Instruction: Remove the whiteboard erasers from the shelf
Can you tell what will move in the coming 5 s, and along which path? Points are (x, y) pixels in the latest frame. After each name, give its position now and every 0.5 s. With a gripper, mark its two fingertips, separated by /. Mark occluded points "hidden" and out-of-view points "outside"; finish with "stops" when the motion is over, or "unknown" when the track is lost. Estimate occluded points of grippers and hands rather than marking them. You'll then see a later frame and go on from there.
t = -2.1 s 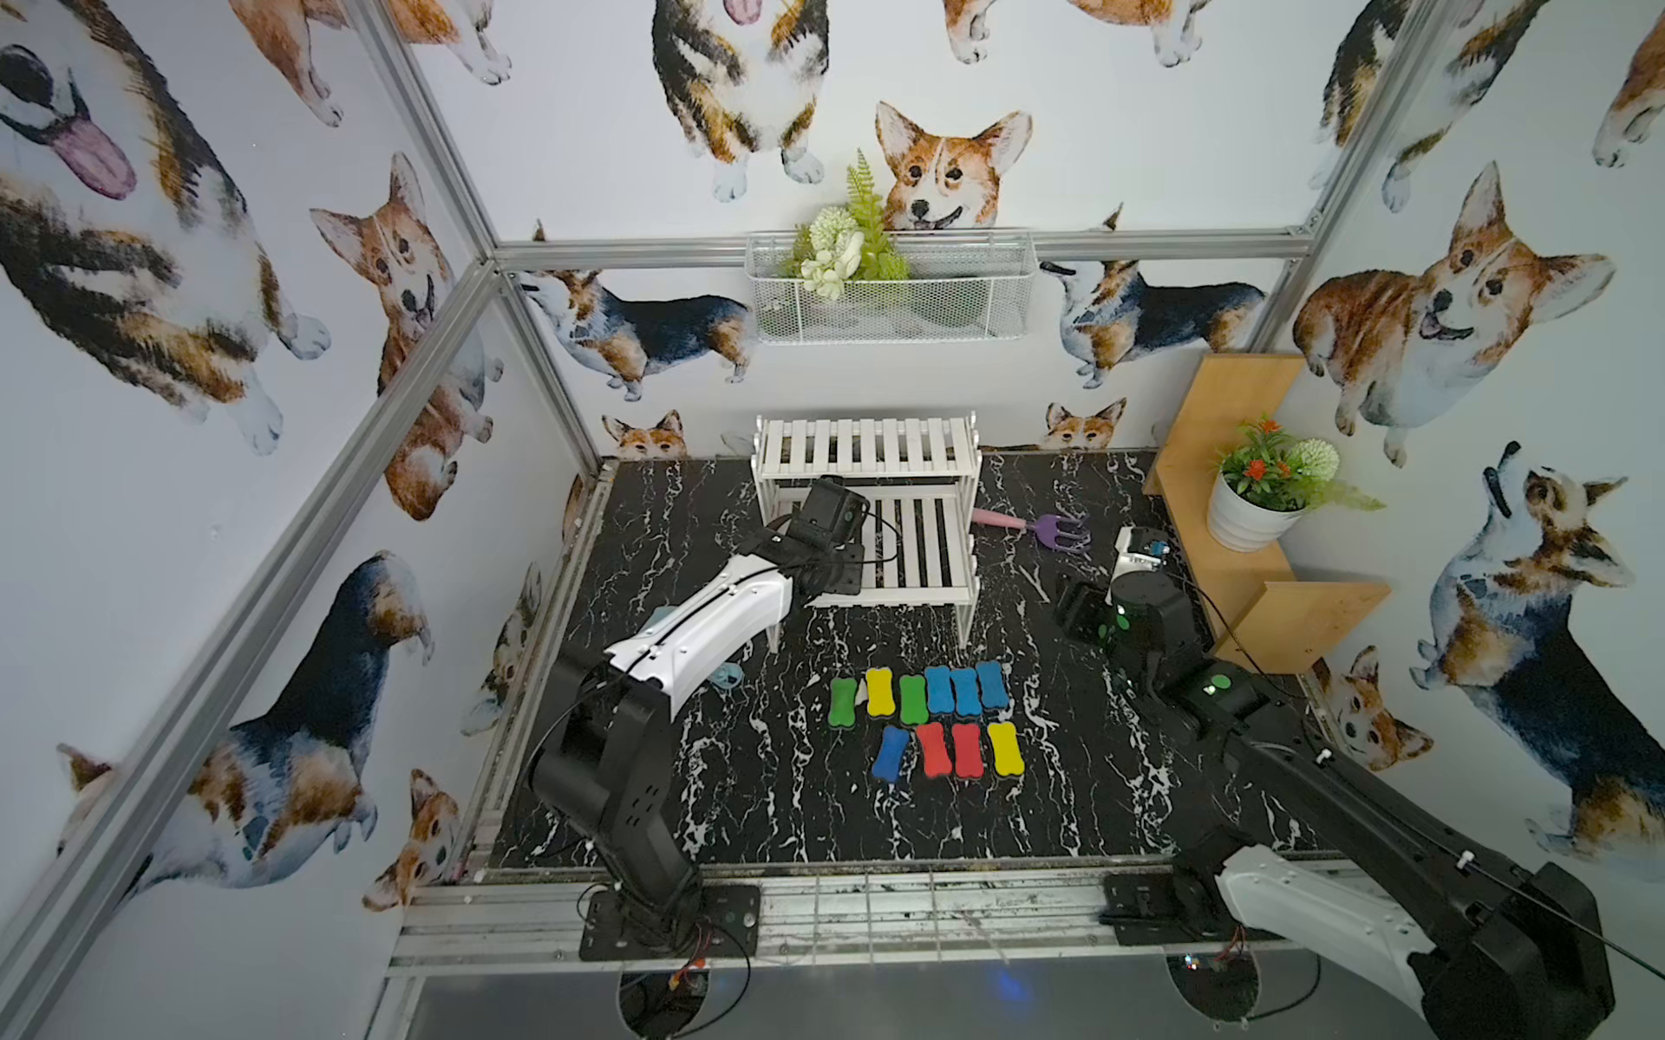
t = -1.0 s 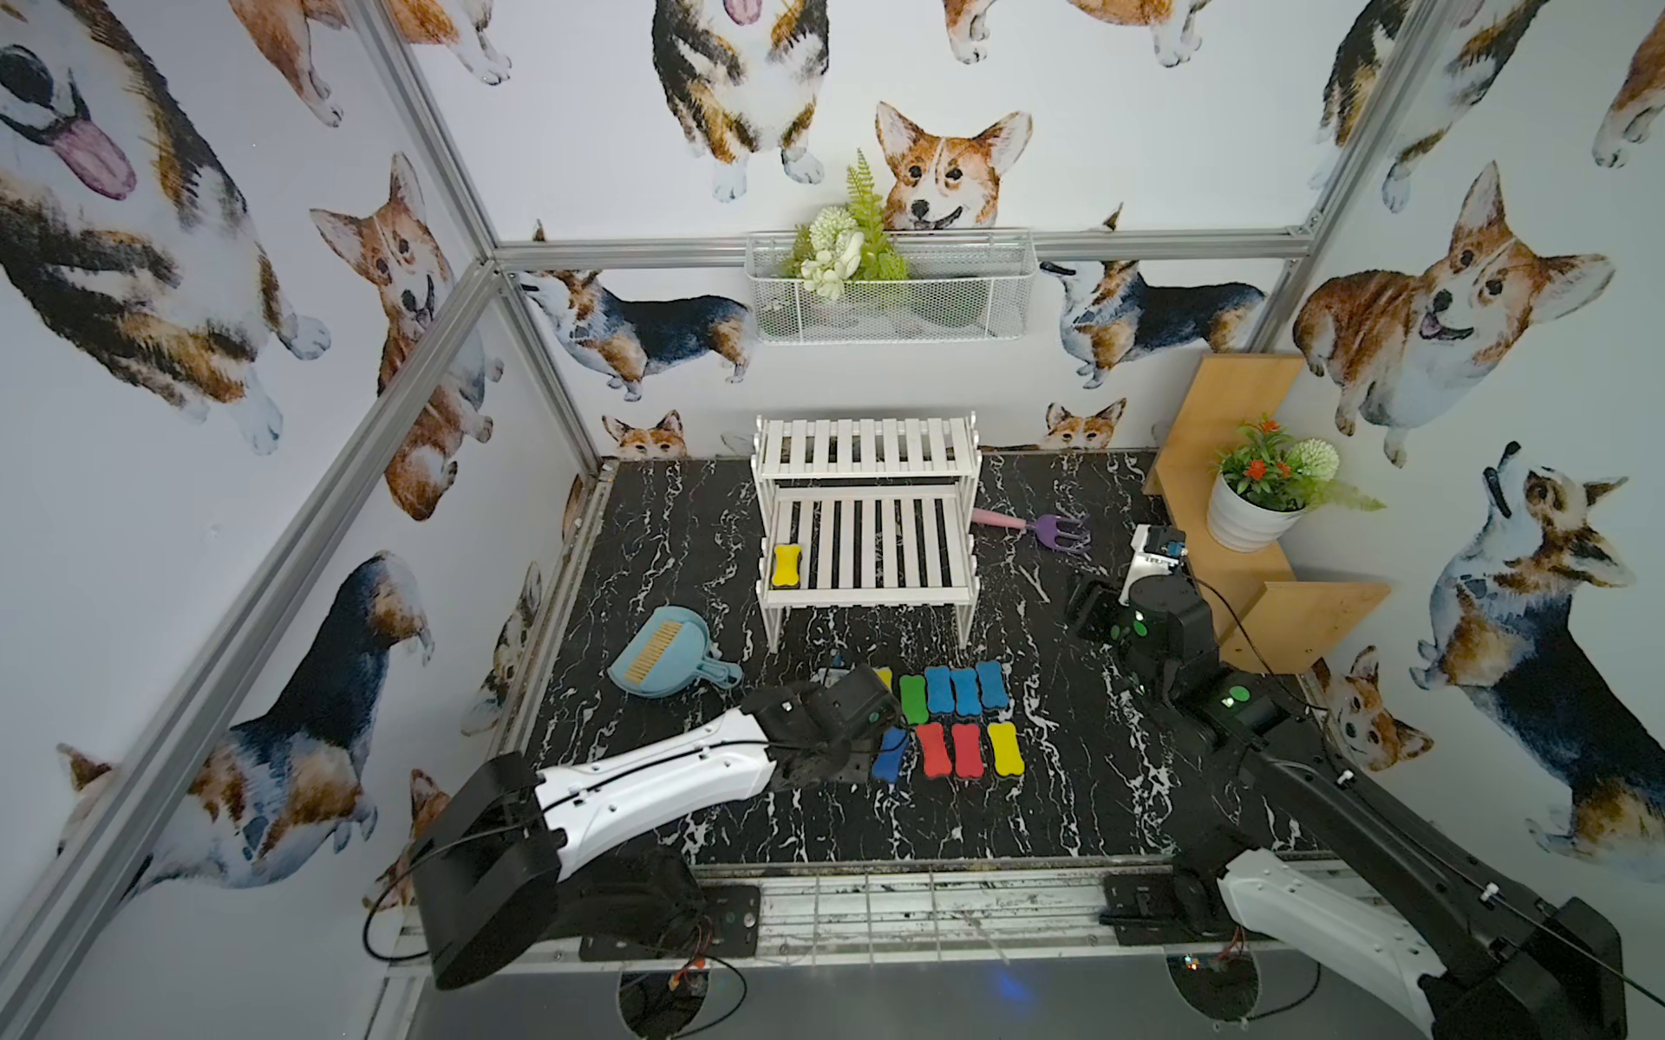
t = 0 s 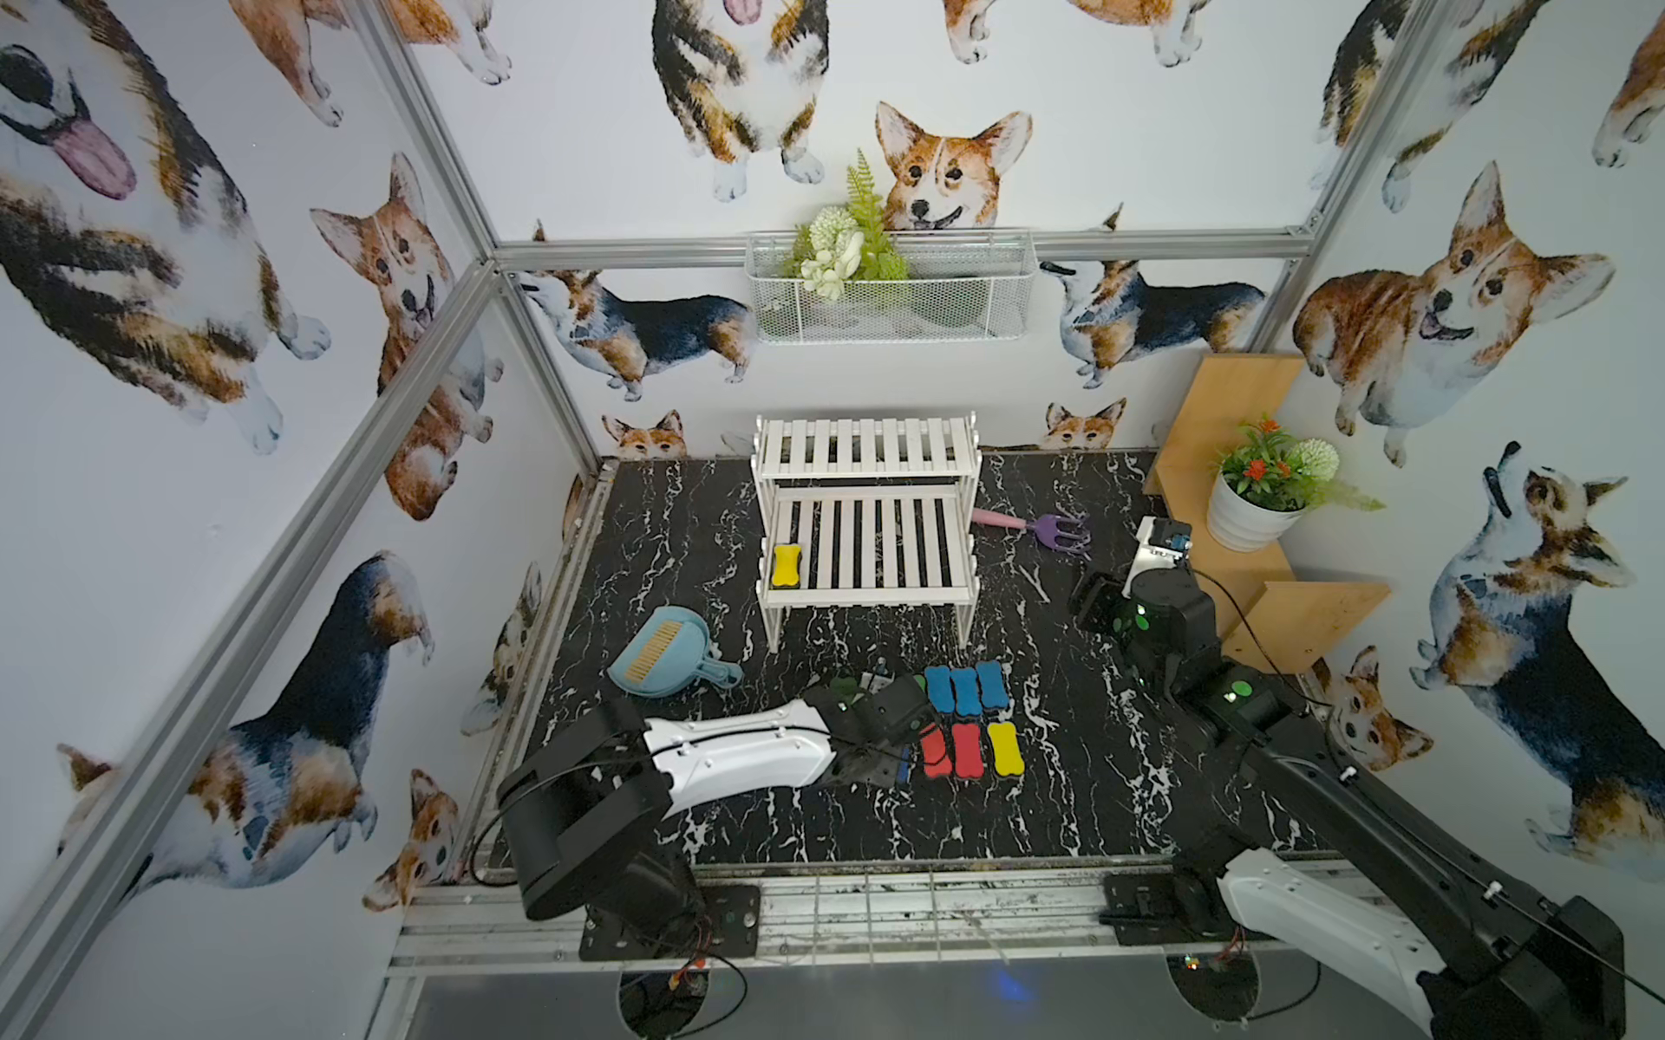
yellow whiteboard eraser: (786, 564) (786, 564) hidden hidden hidden hidden hidden hidden hidden hidden (825, 754)
left gripper: (848, 749)/(882, 754) (832, 686)/(869, 694) (775, 587)/(809, 589) (772, 571)/(806, 573) (771, 566)/(803, 569) (775, 564)/(799, 567) (775, 564)/(799, 567) (784, 616)/(807, 621) (798, 731)/(822, 736) (811, 750)/(837, 753) (796, 727)/(829, 734)

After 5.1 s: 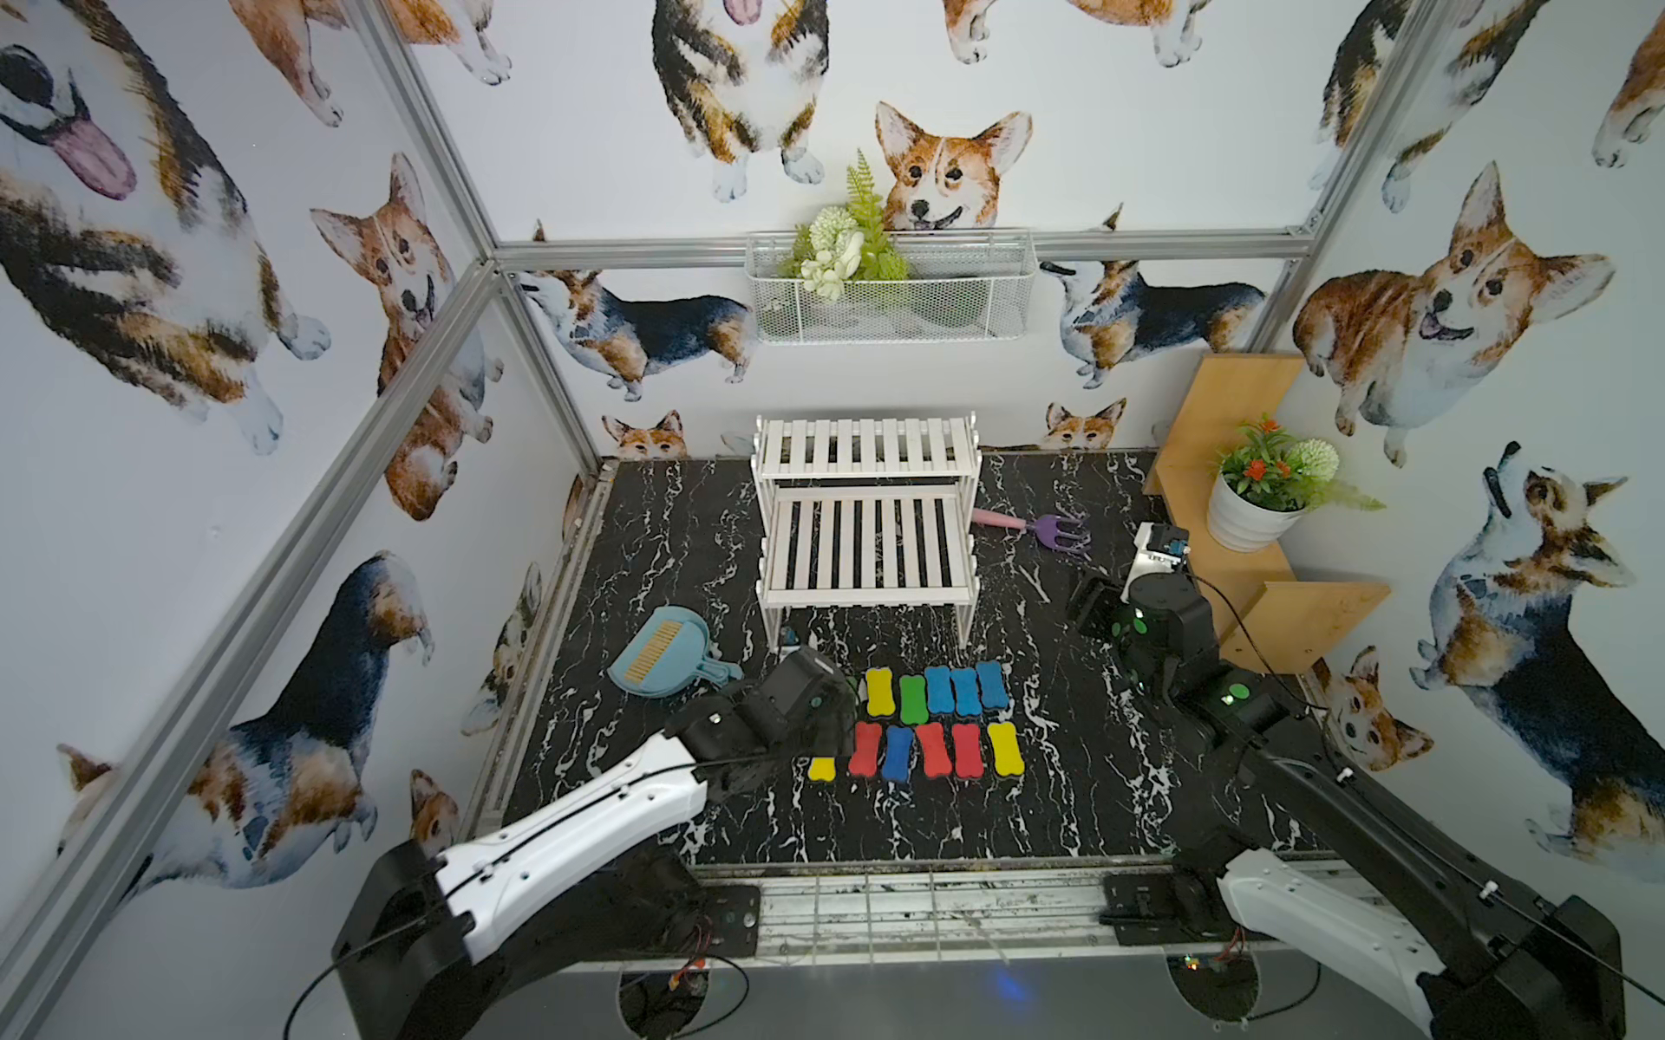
left gripper: (794, 723)/(827, 731) (663, 637)/(697, 640) (614, 640)/(700, 634) (622, 639)/(714, 634) (624, 637)/(721, 632) (629, 640)/(726, 634) stops
right gripper: (1072, 614)/(1087, 580) (1074, 614)/(1090, 580) (1077, 611)/(1093, 577) (1072, 620)/(1087, 586) (1072, 624)/(1087, 590) (1074, 618)/(1103, 592) (1076, 612)/(1119, 594) (1085, 616)/(1148, 608) (1102, 634)/(1189, 639) (1109, 644)/(1204, 655) (1113, 640)/(1210, 653)

